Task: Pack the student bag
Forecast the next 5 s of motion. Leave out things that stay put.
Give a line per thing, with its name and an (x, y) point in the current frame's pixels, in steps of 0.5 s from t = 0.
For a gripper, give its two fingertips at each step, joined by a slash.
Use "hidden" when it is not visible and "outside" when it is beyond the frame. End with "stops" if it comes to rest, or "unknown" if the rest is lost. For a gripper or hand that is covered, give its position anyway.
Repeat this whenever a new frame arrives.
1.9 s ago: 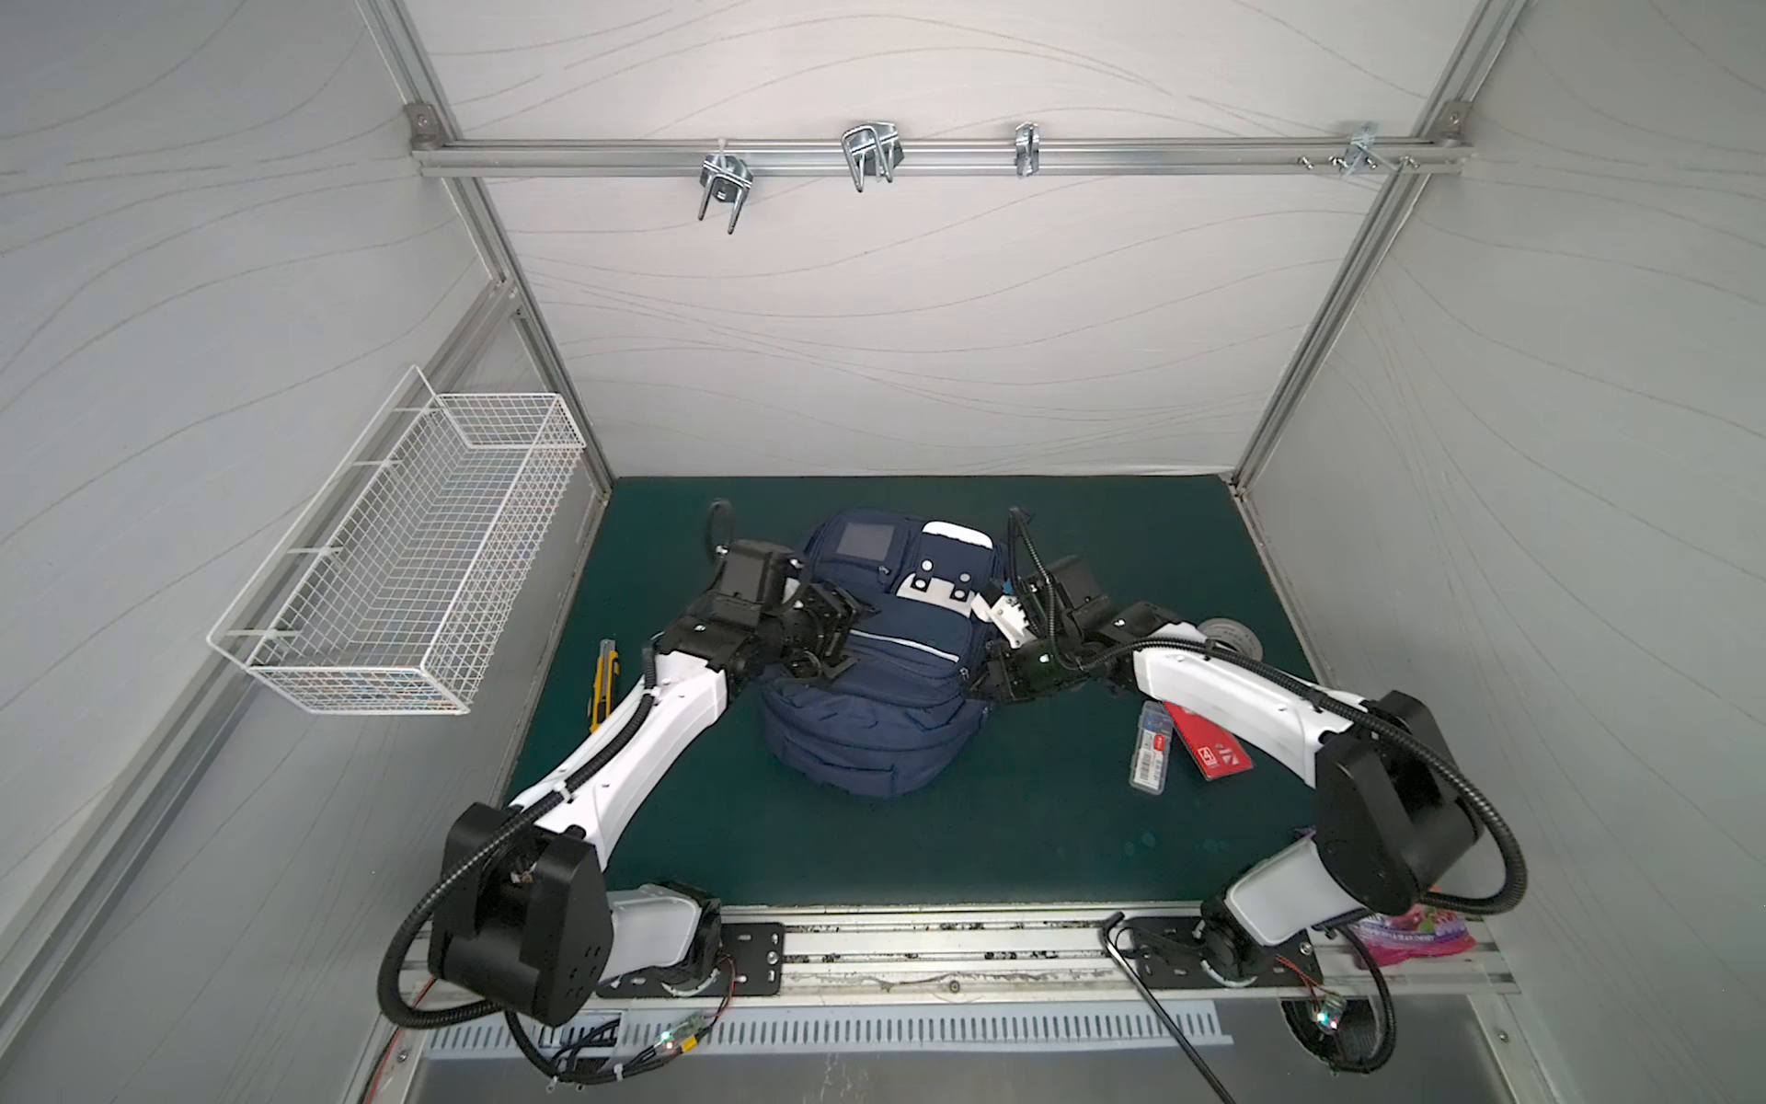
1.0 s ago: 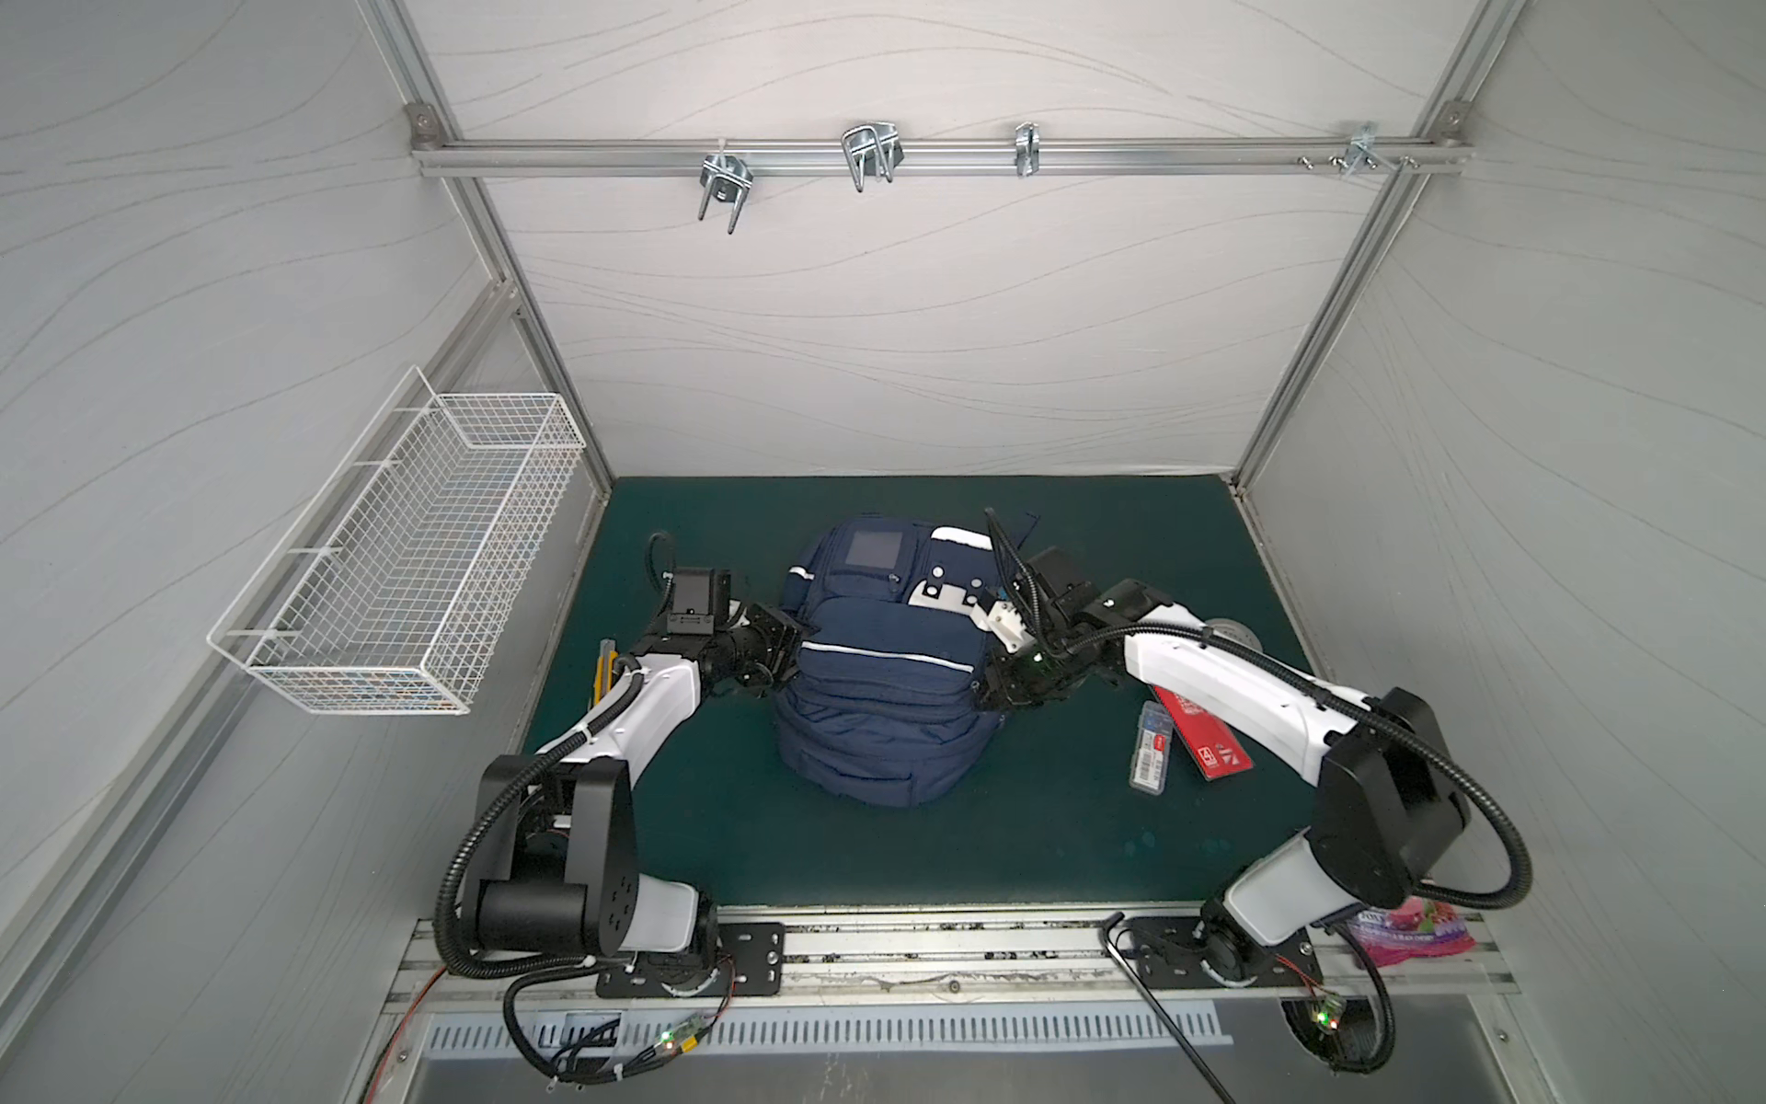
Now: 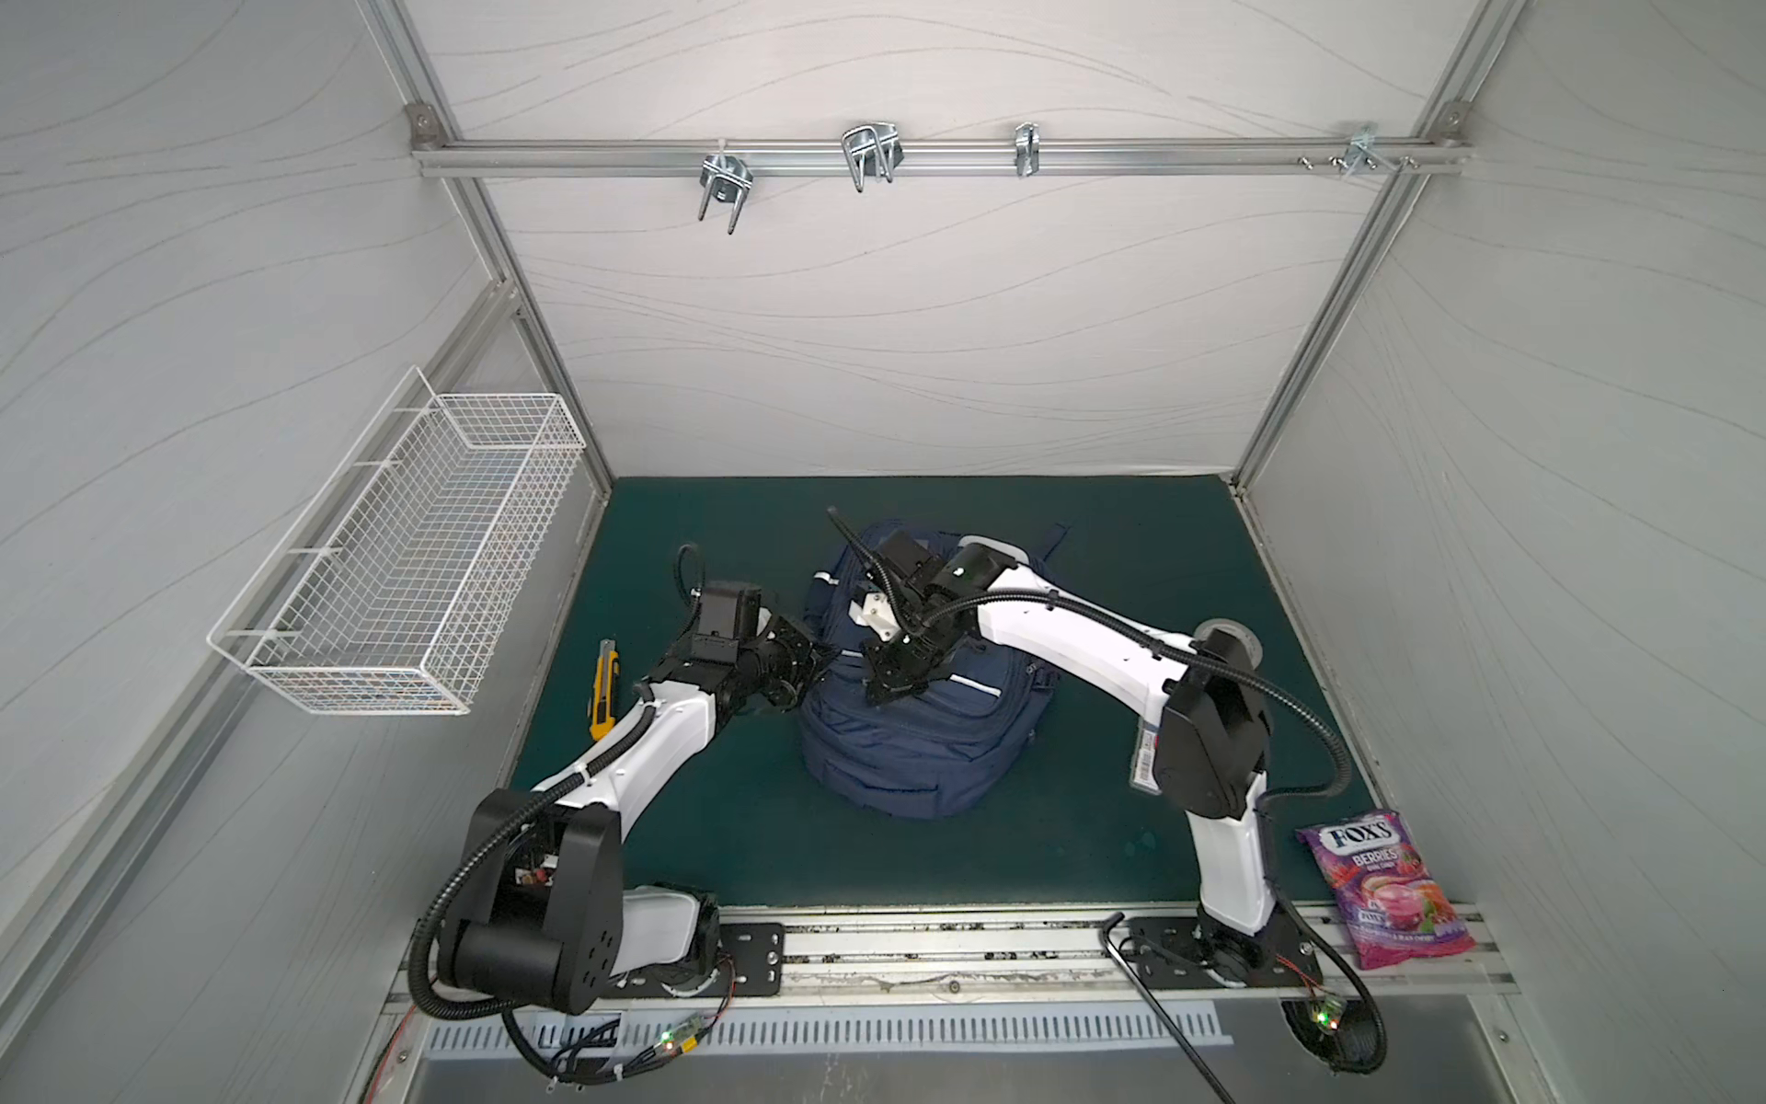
left gripper: (831, 654)/(822, 671) (844, 661)/(836, 678) (854, 651)/(845, 668) (862, 638)/(854, 654) (842, 641)/(836, 657) (844, 657)/(838, 671) (864, 666)/(856, 681) (922, 659)/(916, 677) (1010, 674)/(1002, 691) (1035, 664)/(1027, 681) (1023, 648)/(1016, 664)
right gripper: (866, 693)/(875, 701) (935, 693)/(944, 701) (932, 695)/(940, 703) (910, 698)/(918, 706) (856, 702)/(865, 710) (850, 702)/(859, 710) (876, 686)/(887, 698) (1010, 652)/(1016, 668) (1059, 658)/(1066, 677) (1068, 661)/(1076, 682) (1091, 669)/(1096, 692)

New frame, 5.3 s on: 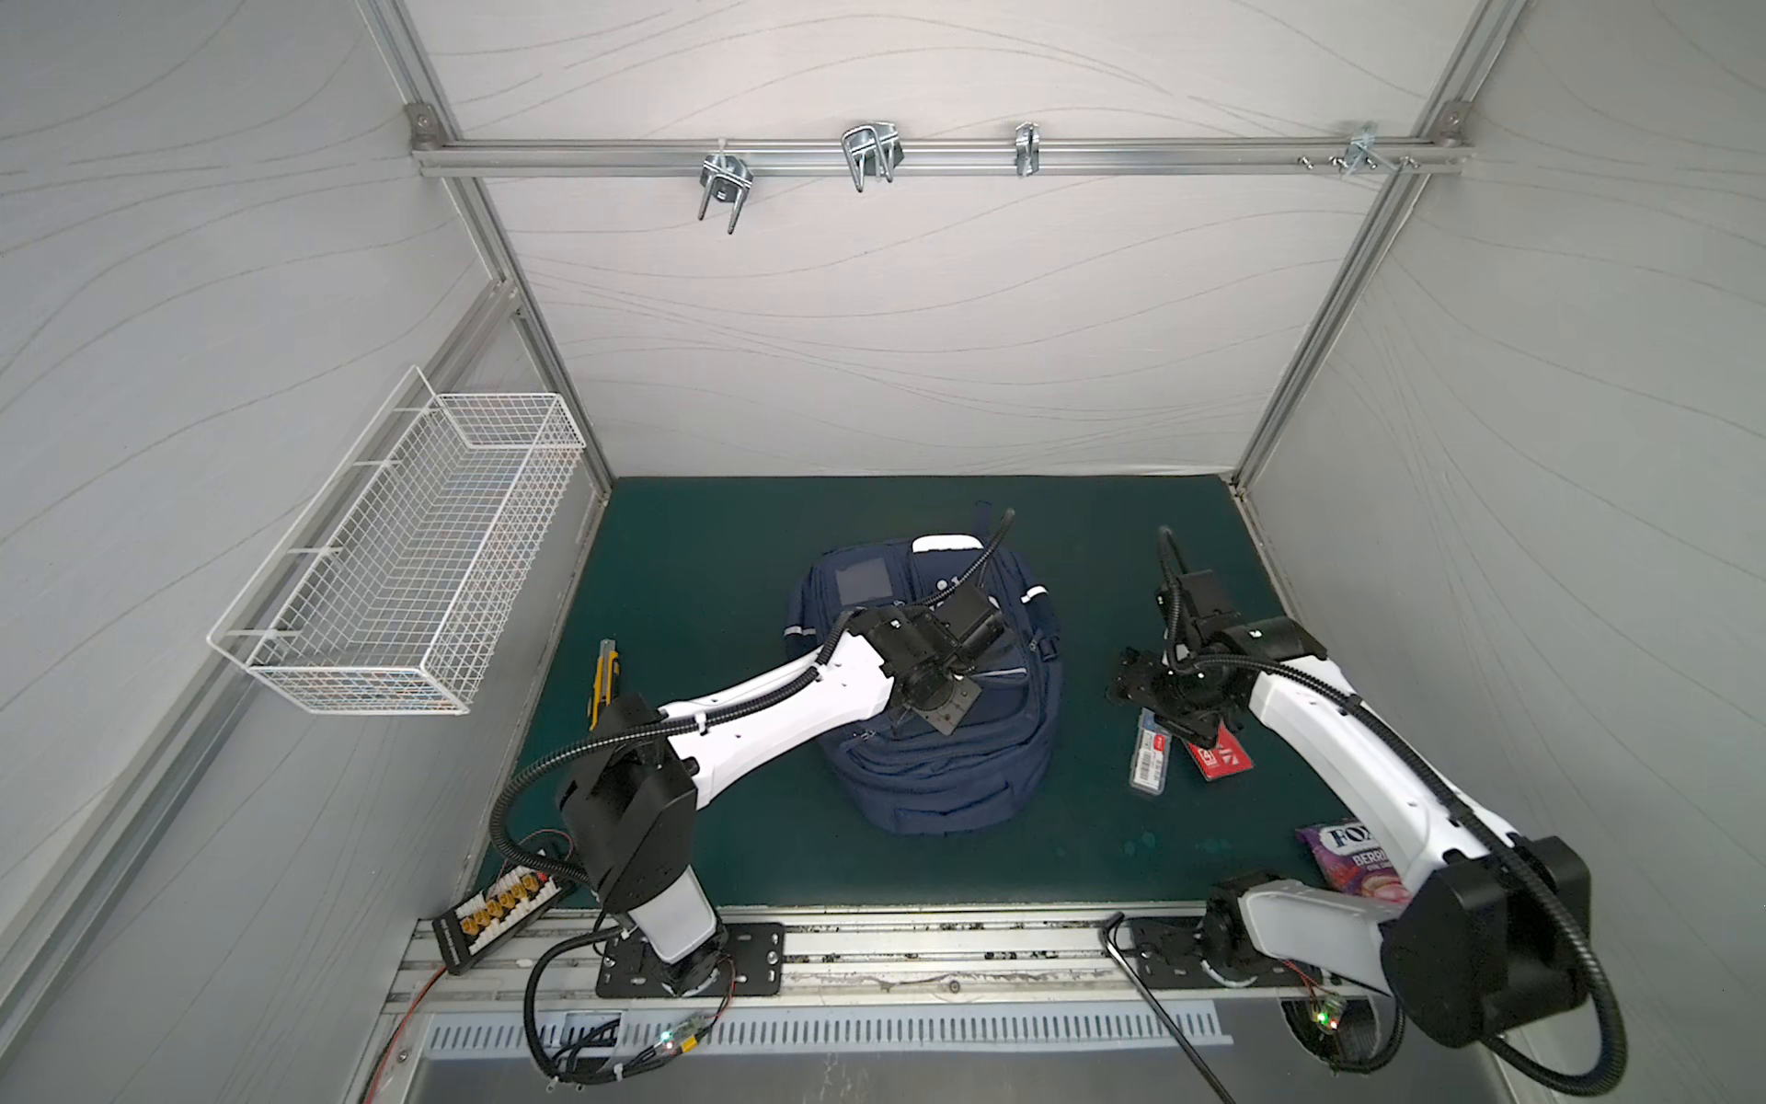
small clear plastic case: (1151, 748) (1151, 748) (1151, 748) (1143, 742) (1135, 736) (1116, 731) (1055, 729) (1013, 710) (975, 687) (954, 684) hidden
left gripper: (1004, 638)/(999, 654) (973, 640)/(967, 657) (941, 643)/(935, 660) (947, 655)/(941, 671) (953, 667)/(947, 683) (957, 672)/(951, 688) (953, 653)/(947, 667) (950, 652)/(944, 666) (947, 656)/(942, 669) stops
right gripper: (1118, 671)/(1123, 696) (1123, 689)/(1144, 708) (1129, 707)/(1165, 720) (1126, 707)/(1159, 719) (1123, 707)/(1153, 718) (1108, 705)/(1136, 716) (1047, 699)/(1075, 711) (1016, 685)/(1037, 699) (993, 668)/(1004, 686) (974, 664)/(982, 684) (972, 658)/(981, 679)

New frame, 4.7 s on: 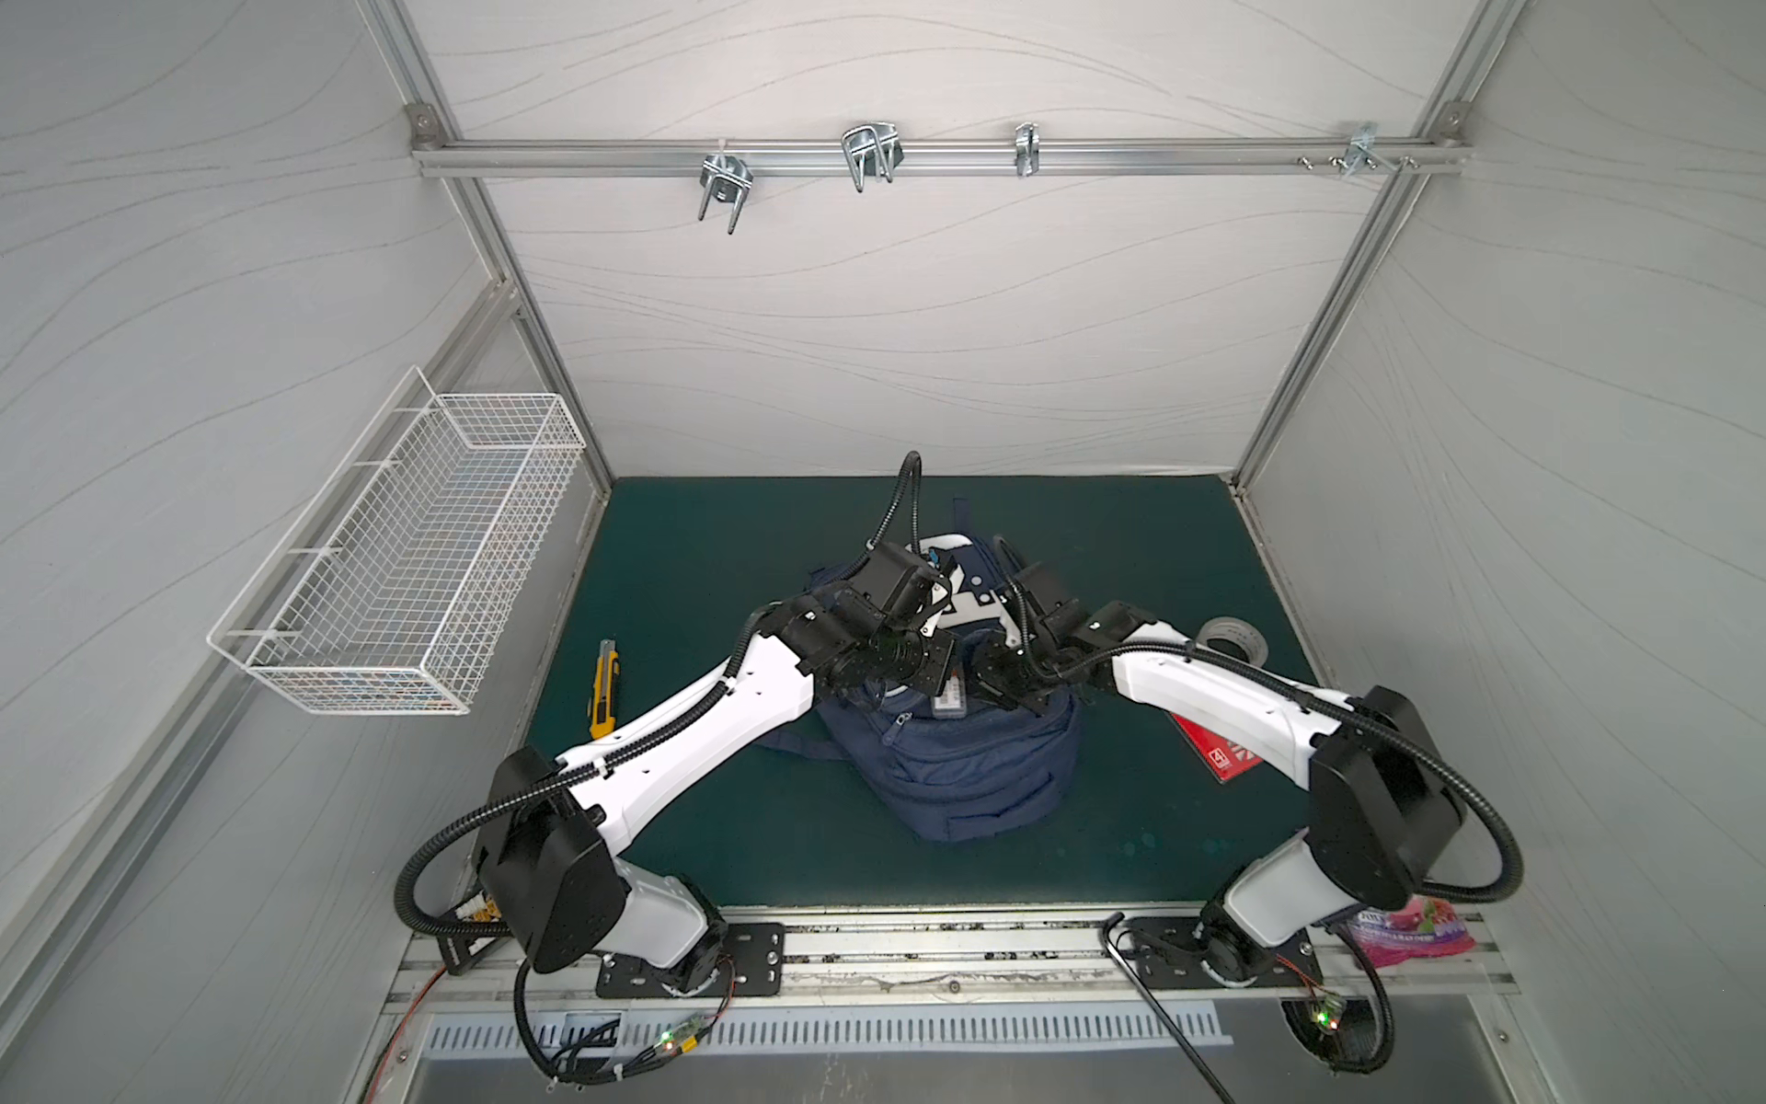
flat red package: (1209, 723) (1209, 723) (1205, 720) (1195, 712) (1160, 703) (1151, 701) (1151, 701) (1151, 701) (1141, 684) (1109, 628) (1056, 575)
left gripper: (941, 657)/(935, 671) (933, 657)/(927, 671) (925, 657)/(920, 671) (919, 657)/(913, 671) (919, 657)/(913, 671) (925, 657)/(919, 671) (930, 654)/(924, 668) (930, 654)/(924, 668) (944, 638)/(937, 662) (983, 604)/(971, 629) (1024, 561)/(1014, 580)
right gripper: (968, 665)/(977, 684) (974, 654)/(982, 676) (1177, 655)/(1202, 684) (1181, 682)/(1214, 723) (1151, 664)/(1179, 695) (1159, 688)/(1172, 714) (1162, 698)/(1170, 718) (1165, 698)/(1170, 718) (1154, 687)/(1159, 701) (1125, 649)/(1129, 661) (1081, 620)/(1085, 635)

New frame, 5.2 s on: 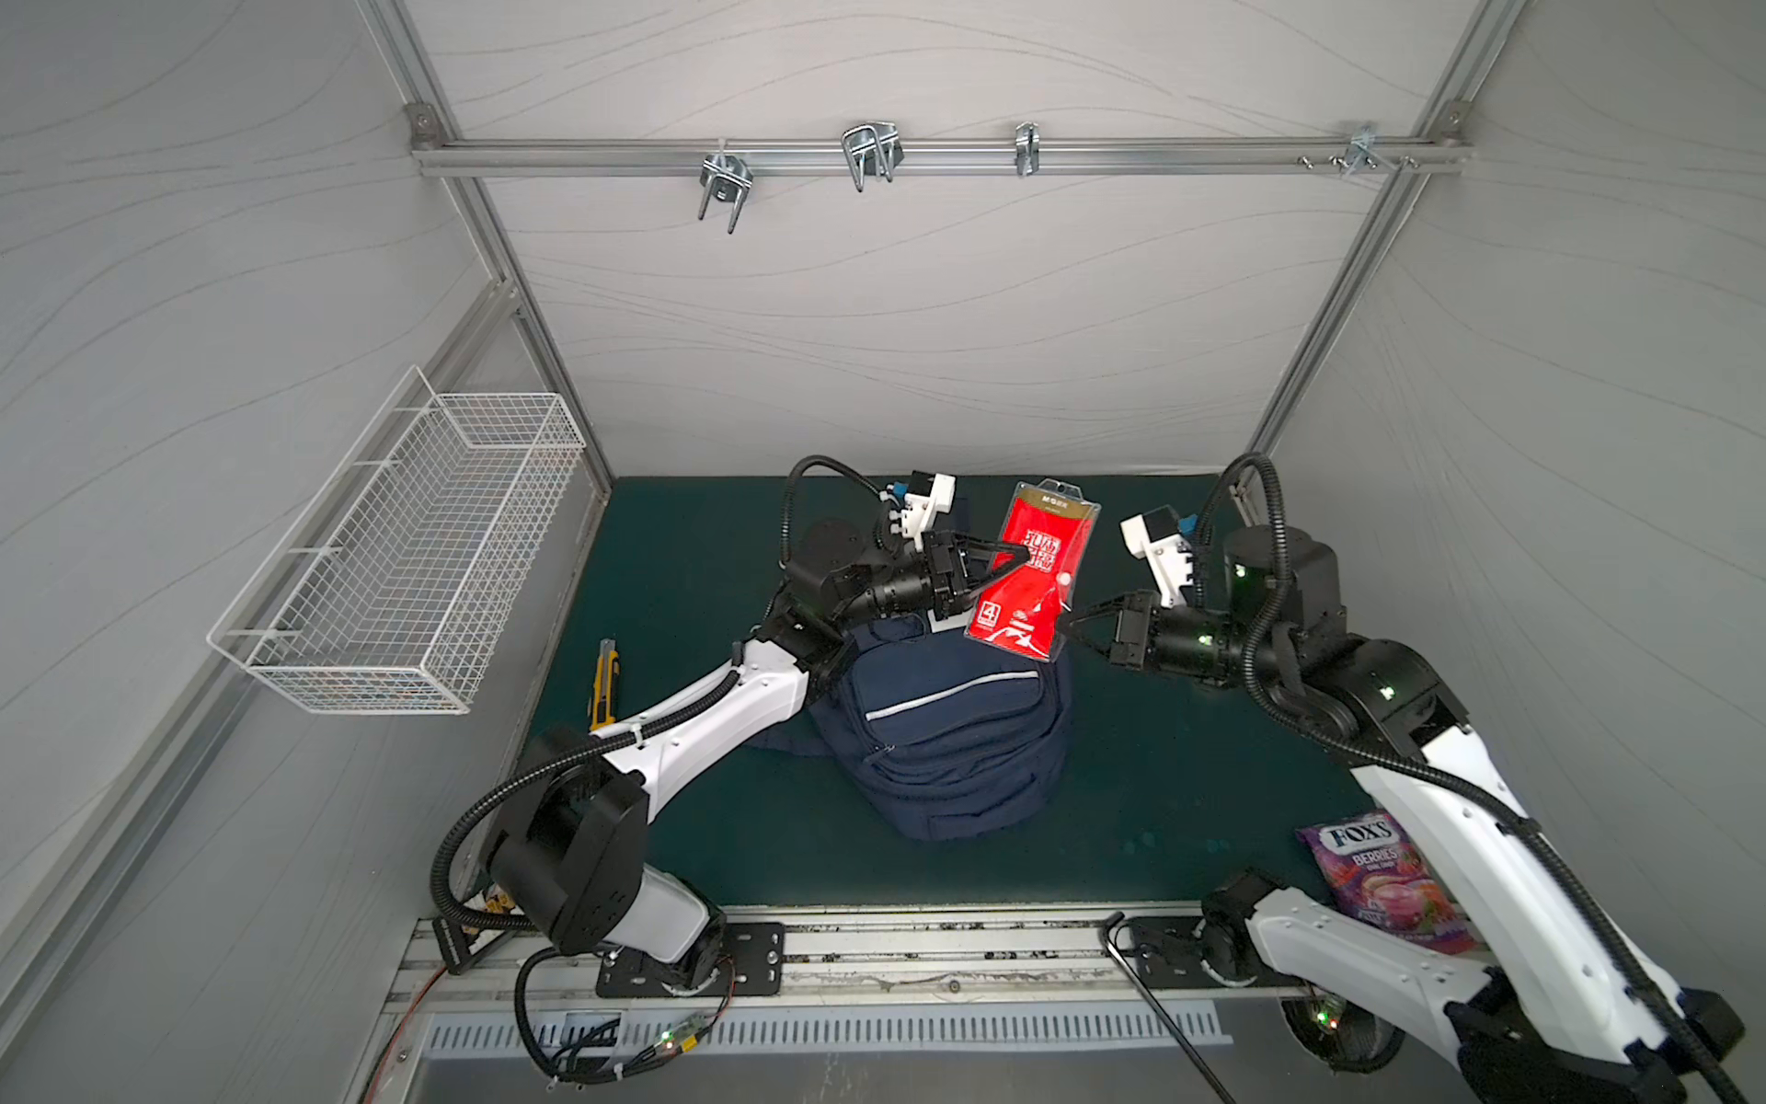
flat red package: (1035, 571) (1007, 610) (984, 643) (980, 659) (982, 662) (1038, 652) (1115, 665) (1112, 677) (1112, 664) (1074, 651) (1046, 648)
left gripper: (1029, 549)/(1027, 560) (1008, 586)/(1004, 597) (990, 619)/(985, 630) (989, 634)/(983, 645) (987, 633)/(981, 646) (982, 657)/(974, 675) (999, 662)/(991, 684) (1008, 658)/(1000, 675) (966, 641)/(960, 658) (935, 624)/(929, 641) (930, 621)/(924, 638)
right gripper: (1065, 618)/(1071, 640) (1079, 600)/(1084, 622) (1086, 591)/(1091, 612) (1064, 620)/(1070, 637) (1053, 636)/(1058, 649) (1094, 635)/(1097, 646) (1156, 654)/(1159, 662) (1152, 666)/(1154, 674) (1151, 652)/(1153, 663) (1107, 640)/(1109, 649) (1079, 639)/(1082, 647)

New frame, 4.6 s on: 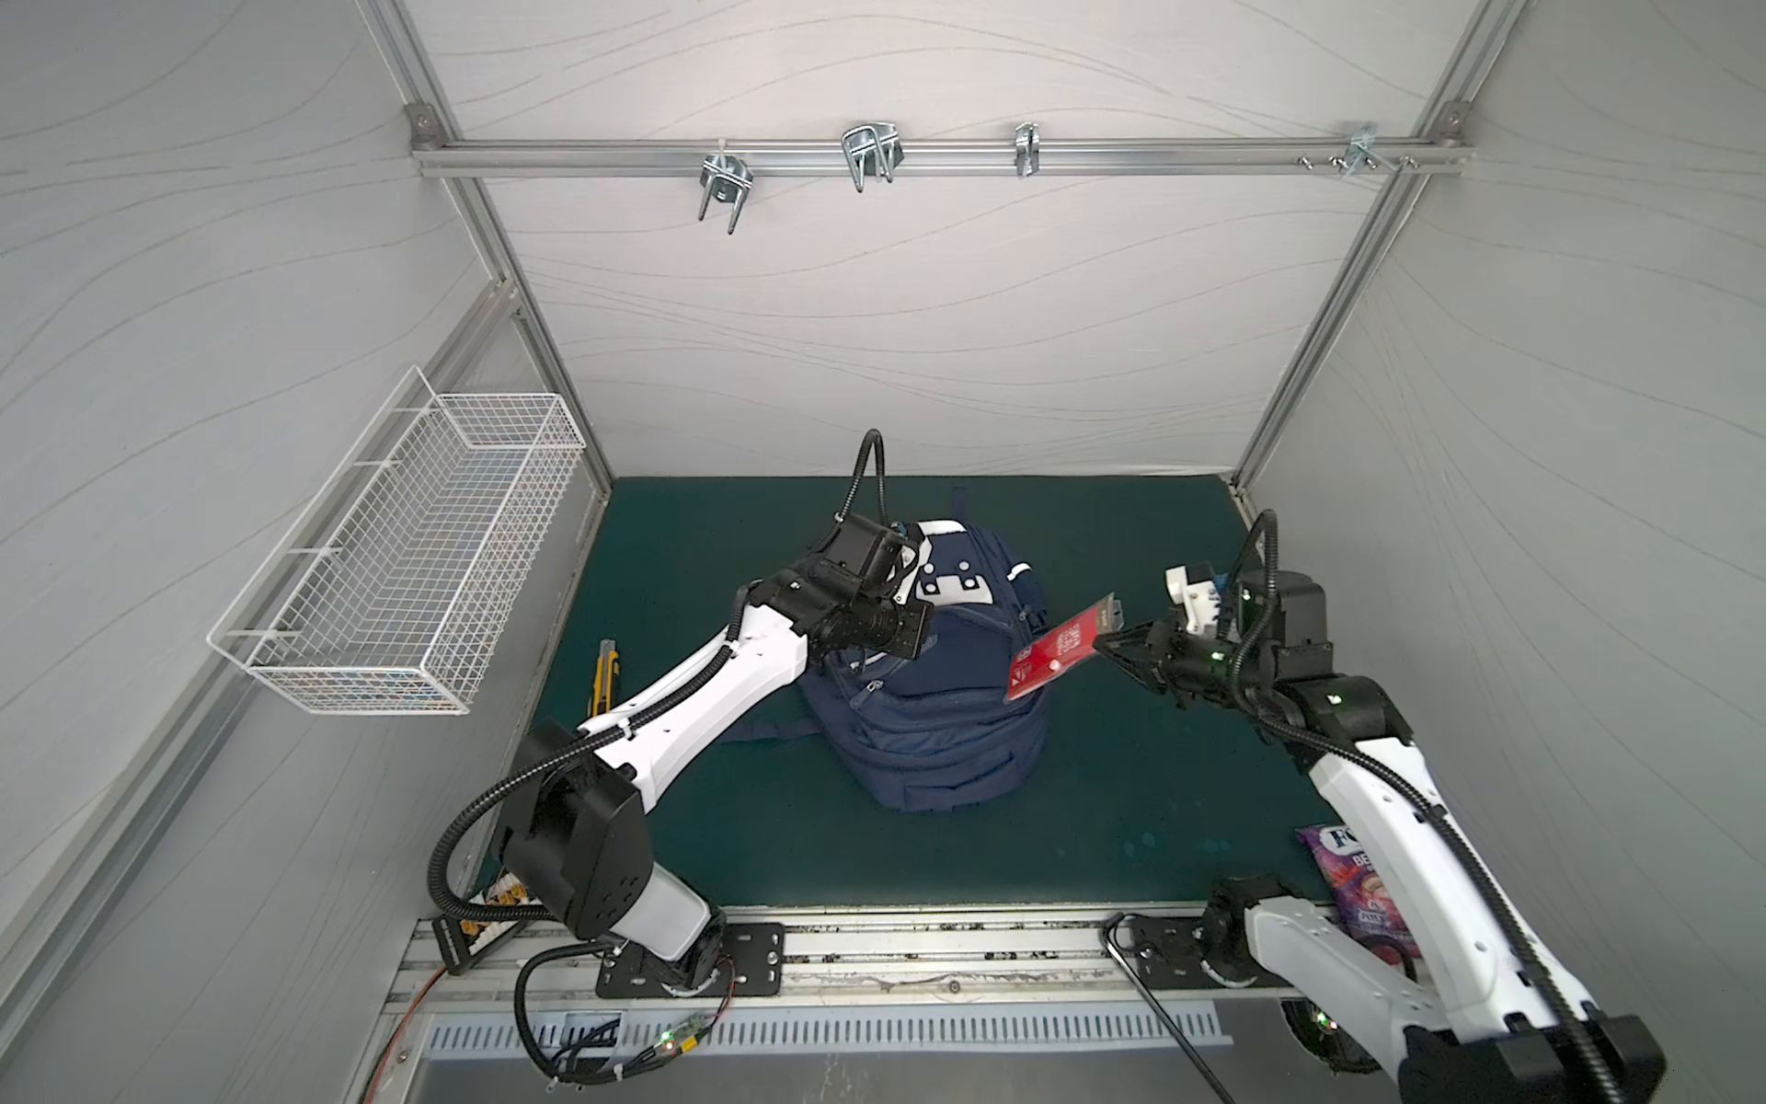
flat red package: (1065, 649) (1041, 647) (1017, 646) (996, 646) (966, 646) (933, 643) (930, 643) (933, 646) hidden hidden hidden
left gripper: (930, 621)/(924, 638) (930, 621)/(924, 638) (930, 621)/(924, 638) (930, 624)/(924, 640) (930, 629)/(924, 646) (924, 638)/(919, 654) (922, 643)/(916, 660) (922, 643)/(916, 660) (952, 640)/(941, 665) (881, 682)/(867, 709) (880, 697)/(866, 720)
right gripper: (1095, 638)/(1098, 646) (1075, 639)/(1078, 647) (1055, 640)/(1058, 648) (1038, 646)/(1040, 654) (996, 640)/(999, 651) (966, 638)/(968, 649) (975, 615)/(984, 634) (1027, 610)/(1035, 632) (1029, 662)/(1035, 687) (1002, 697)/(1009, 722) (967, 710)/(978, 733)

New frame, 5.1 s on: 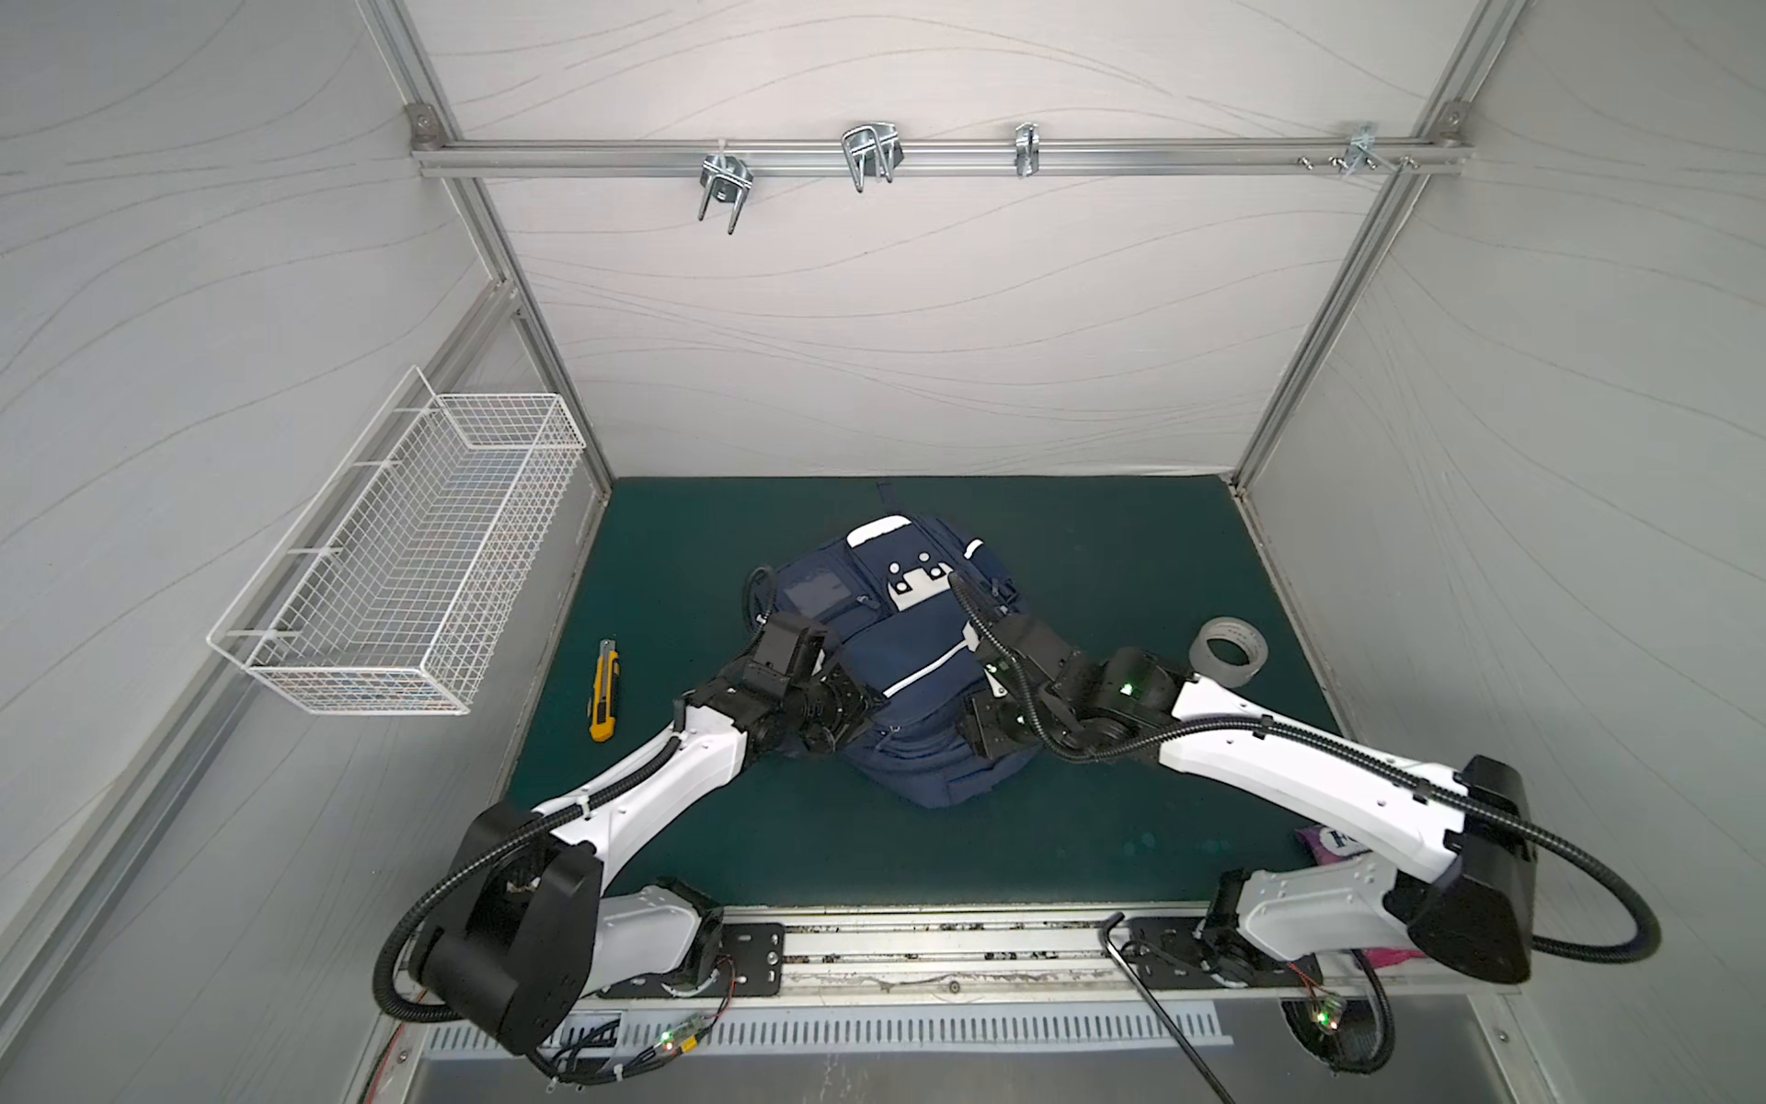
left gripper: (883, 698)/(869, 720) (878, 696)/(869, 715) (878, 696)/(869, 715) (878, 696)/(870, 715) (882, 696)/(871, 715) (885, 692)/(874, 712) (891, 683)/(878, 701) (875, 666)/(861, 685) (843, 644)/(829, 667) (857, 661)/(841, 690) (886, 684)/(869, 720)
right gripper: (960, 712)/(971, 734) (883, 704)/(891, 723) (878, 701)/(887, 719) (875, 698)/(883, 715) (877, 698)/(885, 715) (887, 695)/(896, 712) (954, 673)/(962, 689) (975, 670)/(983, 688) (945, 688)/(953, 707) (930, 695)/(938, 714) (924, 693)/(933, 712)

